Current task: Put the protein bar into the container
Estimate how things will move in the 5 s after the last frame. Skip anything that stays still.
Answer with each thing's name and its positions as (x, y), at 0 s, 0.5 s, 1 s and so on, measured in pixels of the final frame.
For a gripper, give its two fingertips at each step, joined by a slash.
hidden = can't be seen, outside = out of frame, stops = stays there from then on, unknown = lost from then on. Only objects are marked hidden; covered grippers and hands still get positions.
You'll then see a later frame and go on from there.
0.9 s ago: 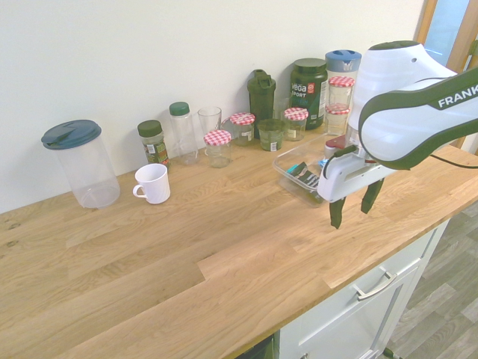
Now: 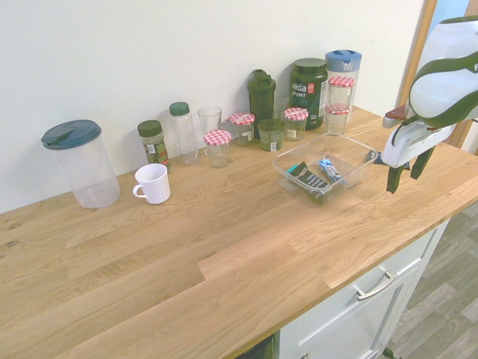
dark blue protein bar: (388, 159) (388, 159) (388, 159) (388, 159) (388, 159) (388, 159) (388, 159) (390, 158) (397, 139) (378, 130) (352, 130)
robot gripper: (391, 192)/(414, 179) (398, 170)/(416, 157) (398, 157)/(410, 144) (392, 160)/(399, 147) (386, 165)/(390, 152) (382, 166)/(385, 153) (381, 165)/(383, 154) (381, 162)/(383, 157) (388, 143)/(390, 139) (368, 134)/(372, 130) (341, 133)/(346, 129)

